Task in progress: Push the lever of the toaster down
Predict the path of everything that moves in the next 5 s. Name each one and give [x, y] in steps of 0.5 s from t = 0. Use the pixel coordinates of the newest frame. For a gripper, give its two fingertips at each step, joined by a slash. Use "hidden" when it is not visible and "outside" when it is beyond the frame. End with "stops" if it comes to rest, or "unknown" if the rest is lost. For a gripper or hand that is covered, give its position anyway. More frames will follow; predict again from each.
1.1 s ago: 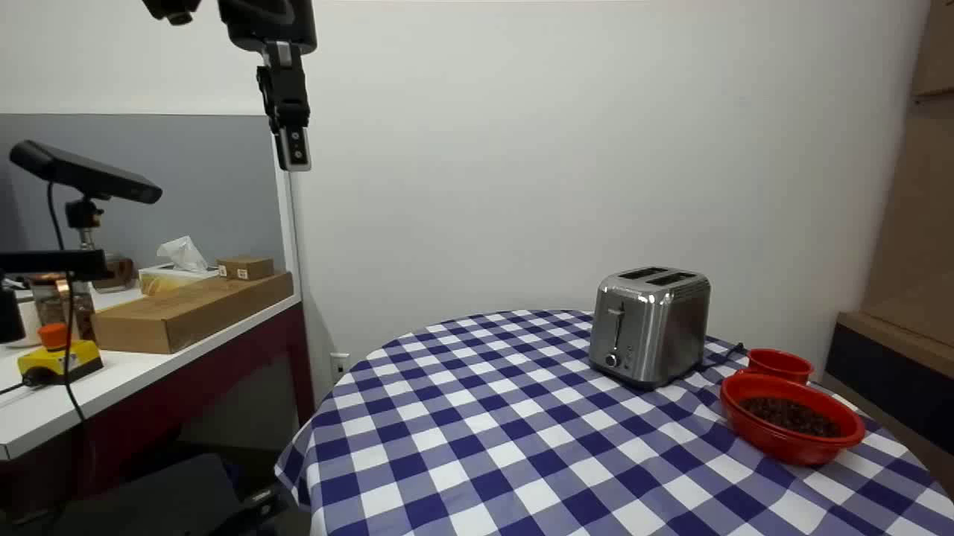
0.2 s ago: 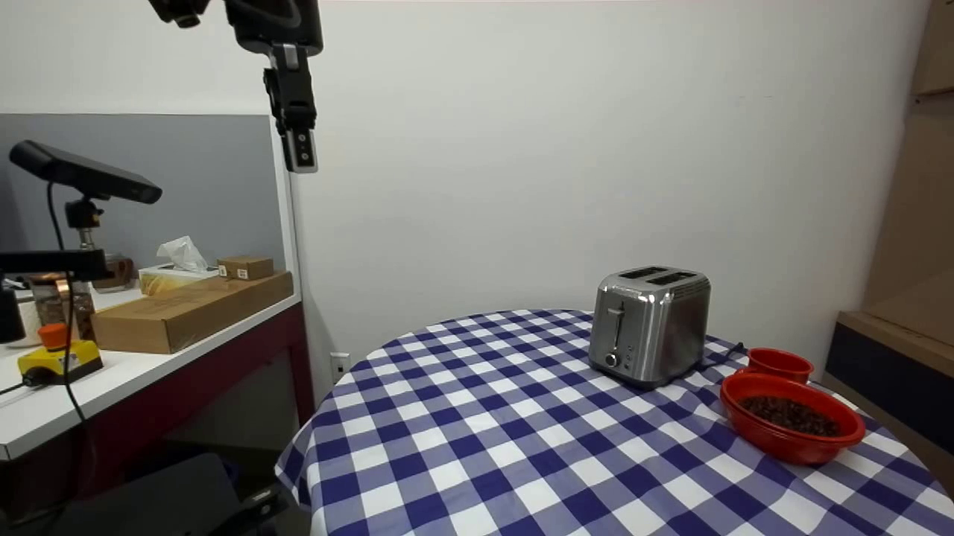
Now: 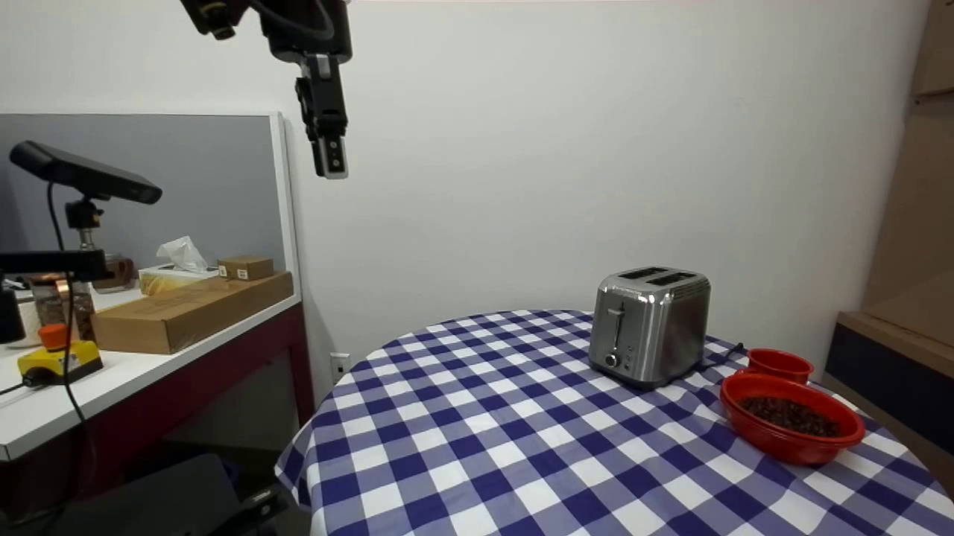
toaster lever: [614, 311] [614, 311] [614, 311] [614, 311] [614, 311] [614, 311] [614, 311] [614, 311] [614, 318] [613, 334] [611, 345]
gripper: [339, 180]/[329, 177] [465, 189]/[443, 190] [546, 200]/[516, 198] [579, 217]/[545, 216] [601, 239]/[584, 236] [614, 254]/[614, 254] [618, 272]/[617, 271] [621, 290]/[620, 290] [621, 312]/[621, 312] [618, 335]/[617, 335] [616, 343]/[615, 343]

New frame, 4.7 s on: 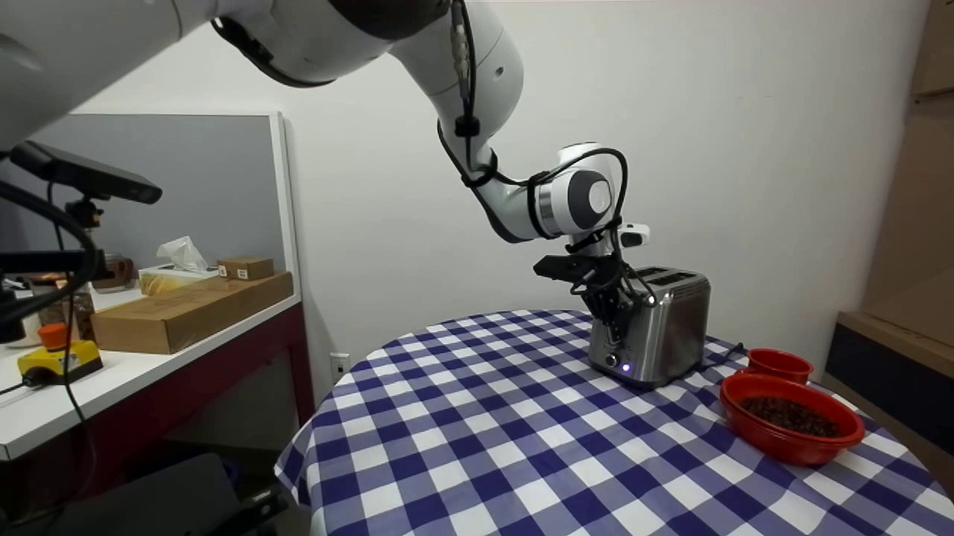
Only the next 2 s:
gripper: [616, 343]/[615, 343] [611, 342]/[610, 342] [590, 297]/[589, 297] [585, 253]/[571, 251] [551, 235]/[511, 228]

